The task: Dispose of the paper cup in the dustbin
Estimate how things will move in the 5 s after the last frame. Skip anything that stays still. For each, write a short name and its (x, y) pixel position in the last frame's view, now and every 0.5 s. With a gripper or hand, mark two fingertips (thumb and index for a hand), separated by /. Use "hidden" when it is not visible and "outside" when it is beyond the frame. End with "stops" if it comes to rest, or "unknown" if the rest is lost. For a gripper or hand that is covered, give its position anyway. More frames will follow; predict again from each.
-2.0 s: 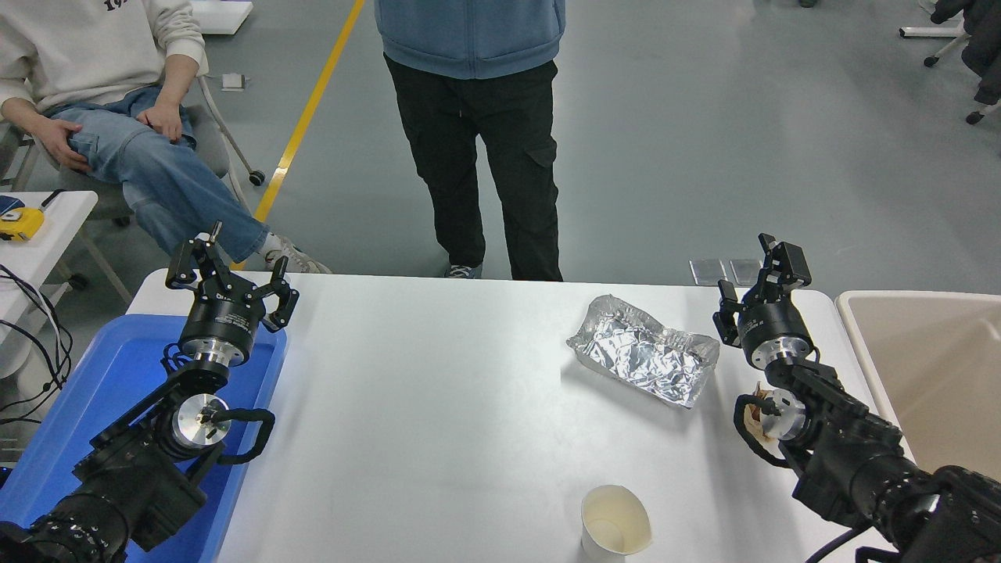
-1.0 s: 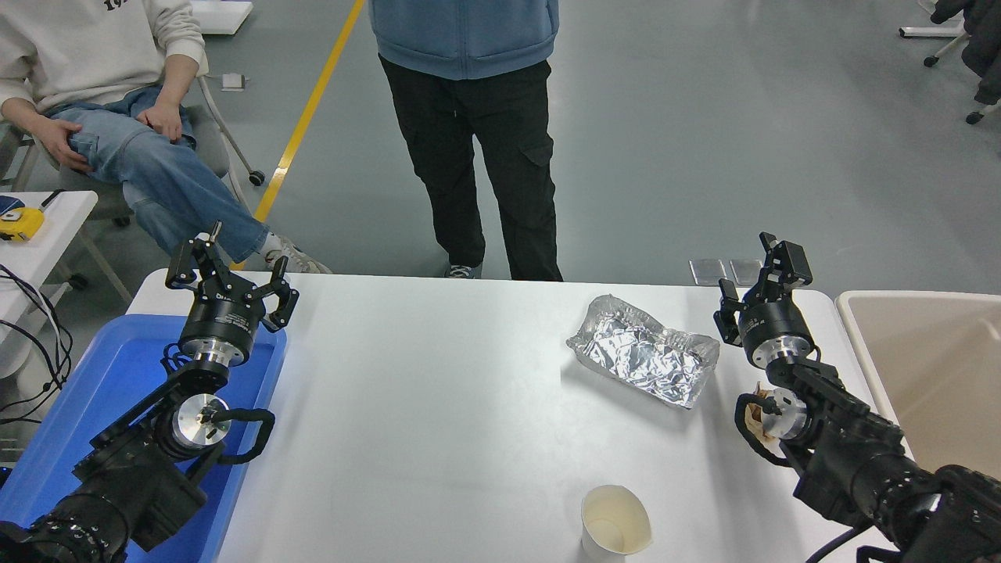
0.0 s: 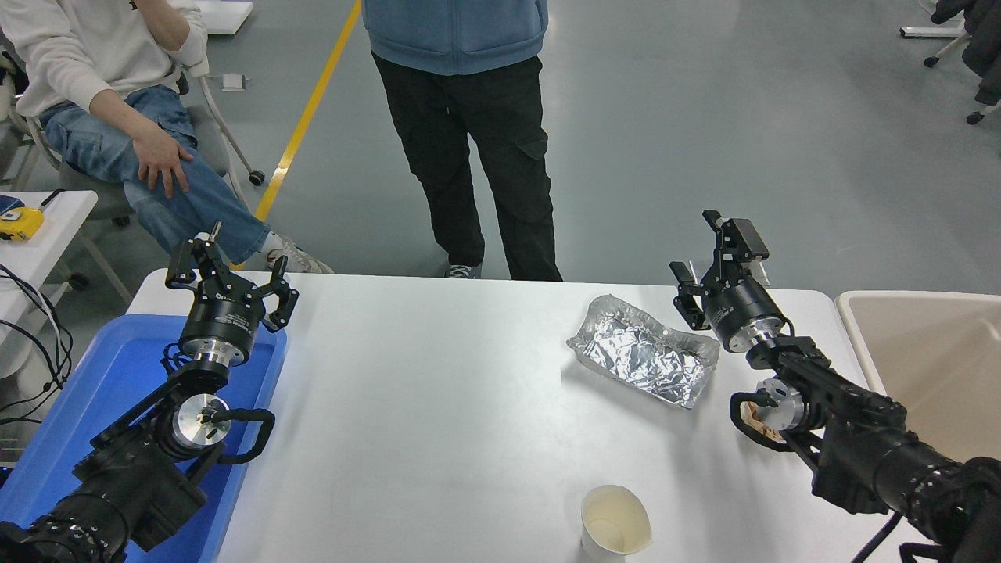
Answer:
white paper cup: (615, 527) (615, 527) (615, 527) (615, 527) (615, 527) (615, 527) (611, 520) (599, 496) (594, 397) (618, 306) (692, 250)
right gripper: (674, 263)/(707, 213) (638, 295)/(628, 252) (592, 356)/(590, 343) (583, 450)/(600, 460) (600, 503)/(619, 517) (604, 503)/(625, 518) (613, 491)/(643, 512) (602, 468)/(637, 490) (604, 371)/(640, 393) (633, 284)/(672, 304) (714, 235)/(750, 253)

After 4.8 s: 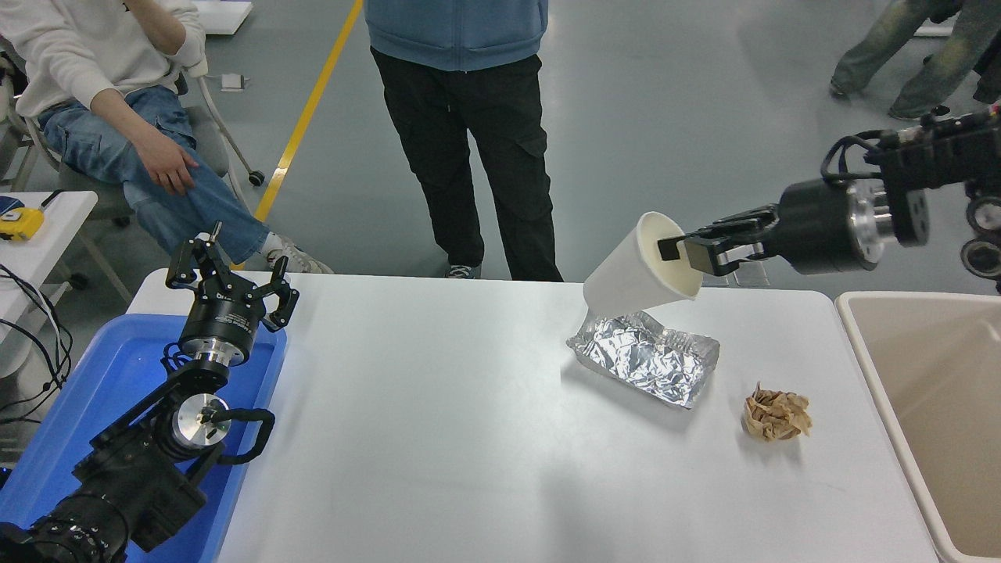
white paper cup: (641, 267) (762, 227) (866, 237) (943, 276) (976, 340) (988, 388) (991, 400) hidden hidden hidden hidden
right gripper: (660, 247)/(699, 267) (789, 218)/(822, 233) (891, 238)/(919, 254) (967, 284)/(984, 301) (996, 325)/(999, 341) outside outside outside outside (968, 350)/(982, 342) (863, 321)/(897, 266)
bystander's hand: outside outside outside (29, 111)/(32, 139) (41, 148)/(49, 166) (27, 169)/(58, 173) (24, 165)/(51, 178) (23, 158)/(40, 185) (8, 160)/(36, 186) (2, 155)/(25, 165) outside

